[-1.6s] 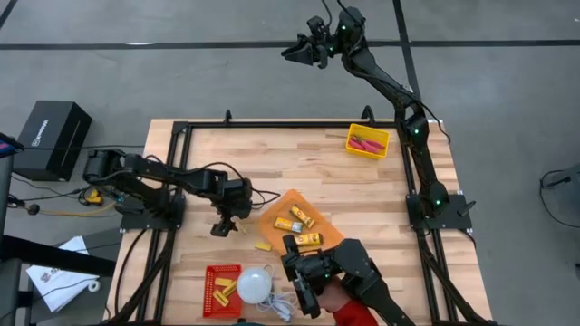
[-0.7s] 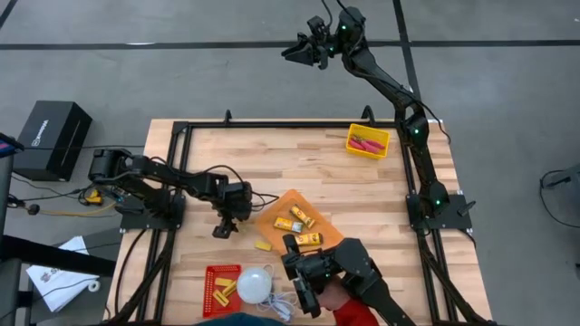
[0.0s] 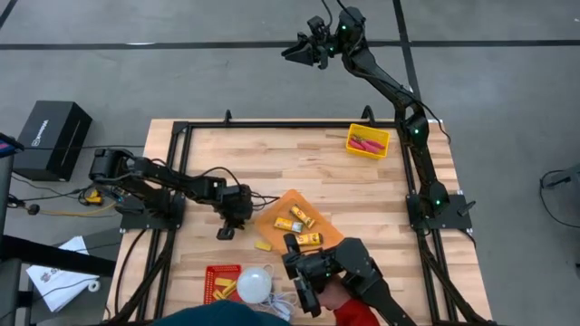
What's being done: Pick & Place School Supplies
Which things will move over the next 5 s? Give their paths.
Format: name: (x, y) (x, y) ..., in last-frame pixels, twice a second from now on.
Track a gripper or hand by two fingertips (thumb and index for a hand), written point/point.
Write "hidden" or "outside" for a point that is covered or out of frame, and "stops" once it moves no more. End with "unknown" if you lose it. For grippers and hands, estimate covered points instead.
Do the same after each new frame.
yellow eraser: (241, 227) (234, 245) (226, 262) (224, 272) (225, 278) (227, 283) (227, 283) (227, 283) (227, 283) (227, 283) hidden
human hand: (316, 293)/(324, 278) (319, 293)/(326, 277) (322, 292)/(328, 276) (323, 291)/(329, 276) (323, 290)/(330, 275) (324, 290)/(330, 274) (325, 289)/(331, 274) (326, 289)/(332, 274) (329, 285)/(335, 270) (332, 282)/(337, 268) (334, 282)/(339, 267)
robot's left gripper: (240, 230)/(239, 233) (241, 231)/(241, 231) (231, 258)/(231, 258) (223, 282)/(223, 282) (227, 285)/(232, 289) (220, 273)/(225, 276) (239, 239)/(240, 239) (250, 231)/(250, 231) (260, 241)/(260, 241) stops
robot's right gripper: (285, 57)/(282, 54) (285, 56)/(282, 53) (288, 55)/(285, 52) (289, 54)/(286, 52) (290, 54)/(286, 51) (291, 54)/(288, 51) (290, 56)/(290, 56) (291, 57)/(291, 57) (293, 56)/(293, 56) (297, 54)/(297, 54) (298, 53)/(298, 53)

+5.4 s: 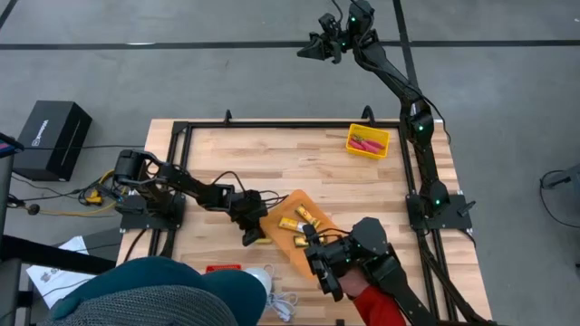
yellow eraser: (263, 241) (264, 240) (264, 240) (264, 240) (264, 240) (264, 240) (264, 240) (264, 240) (260, 240) (247, 228) (225, 255)
human hand: (336, 282)/(341, 266) (345, 273)/(349, 259) (351, 271)/(354, 256) (345, 273)/(349, 259) (342, 277)/(346, 261) (341, 278)/(345, 262) (339, 281)/(342, 266) (337, 283)/(341, 268) (338, 286)/(342, 271) (350, 296)/(356, 281) (354, 304)/(360, 289)
robot's left gripper: (260, 238)/(260, 238) (260, 232)/(260, 232) (246, 220)/(247, 222) (246, 228)/(245, 236) (252, 225)/(251, 235) (257, 229)/(256, 239) (259, 237)/(258, 247) (263, 237)/(262, 247) (262, 242)/(262, 244) (249, 229)/(249, 230) (222, 255)/(222, 255)
robot's right gripper: (298, 54)/(298, 54) (304, 48)/(304, 48) (307, 45)/(307, 45) (305, 46)/(303, 45) (302, 49)/(299, 47) (302, 49)/(299, 47) (300, 50)/(298, 48) (298, 52)/(295, 51) (298, 52)/(296, 50) (307, 38)/(304, 35) (309, 37)/(306, 34)

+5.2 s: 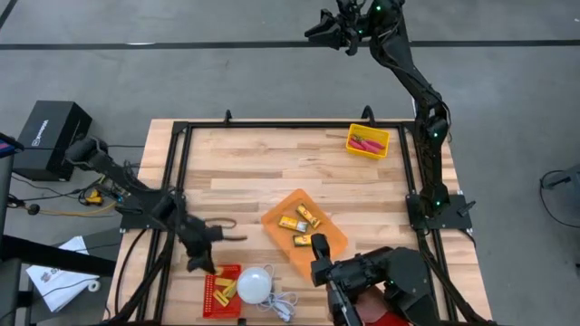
yellow eraser: (216, 271) (229, 281) stops
robot's left gripper: (214, 270)/(214, 271) (235, 280)/(235, 281) (234, 277)/(237, 282) (225, 270)/(227, 276) (236, 220)/(237, 224) (235, 209)/(235, 213) (224, 198)/(222, 202) (182, 162)/(177, 168) (188, 156)/(186, 162) (196, 167)/(194, 174) (222, 212)/(218, 218)
robot's right gripper: (309, 38)/(305, 34) (309, 38)/(305, 35) (308, 36)/(304, 33) (310, 30)/(306, 24) (315, 25)/(311, 21) (307, 29)/(301, 26) (304, 59)/(296, 54) (372, 108)/(370, 96) (433, 154)/(431, 143) (431, 160)/(431, 149) (396, 164)/(396, 156)

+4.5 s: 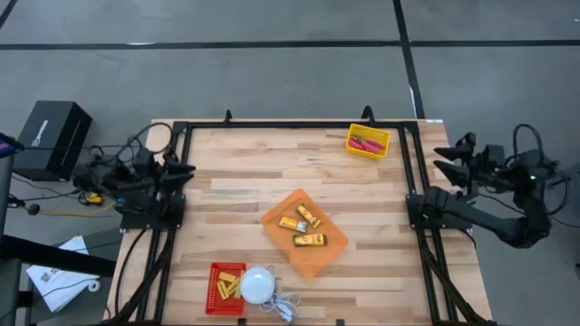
robot's left gripper: (196, 167)/(194, 174) (222, 212)/(218, 218) (220, 219)/(215, 224) (221, 219)/(216, 224) (223, 218)/(219, 224) stops
robot's right gripper: (431, 160)/(431, 149) (396, 164)/(396, 156) (382, 168)/(382, 158) (364, 176)/(366, 167) (364, 175)/(366, 166) (363, 176)/(365, 167) (360, 179)/(362, 171) stops

